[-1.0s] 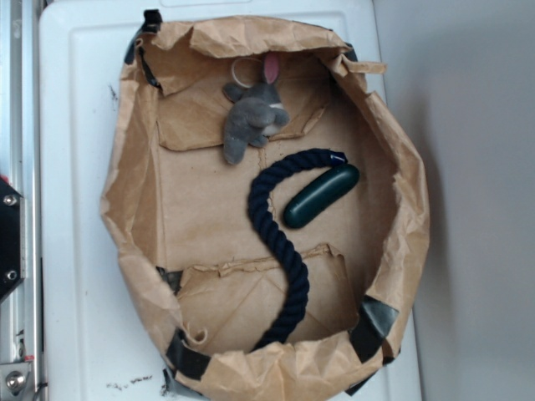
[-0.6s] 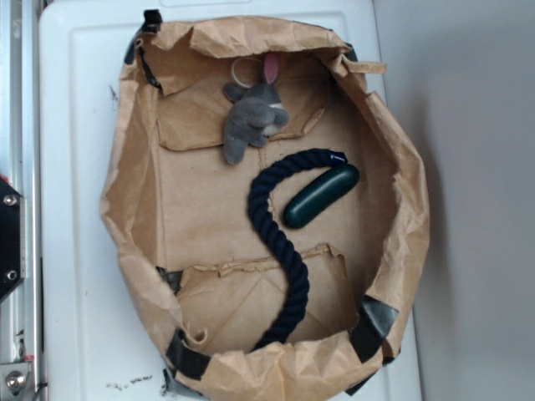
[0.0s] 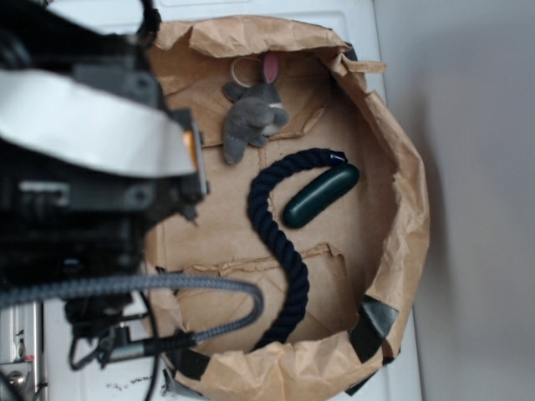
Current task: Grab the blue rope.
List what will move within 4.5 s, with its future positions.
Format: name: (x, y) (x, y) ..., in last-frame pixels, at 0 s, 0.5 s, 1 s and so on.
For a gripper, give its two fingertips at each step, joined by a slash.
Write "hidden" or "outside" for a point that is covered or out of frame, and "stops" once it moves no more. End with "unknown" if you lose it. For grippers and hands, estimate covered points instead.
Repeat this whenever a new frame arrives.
black robot gripper: (100, 138)/(100, 200) (123, 140)/(123, 203) (217, 154)/(217, 216) (333, 141)/(333, 204) (347, 117)/(347, 180) (299, 125)/(299, 187) (247, 167)/(244, 226) (259, 206)/(251, 253) (272, 221)/(258, 251) (283, 234)/(264, 249)

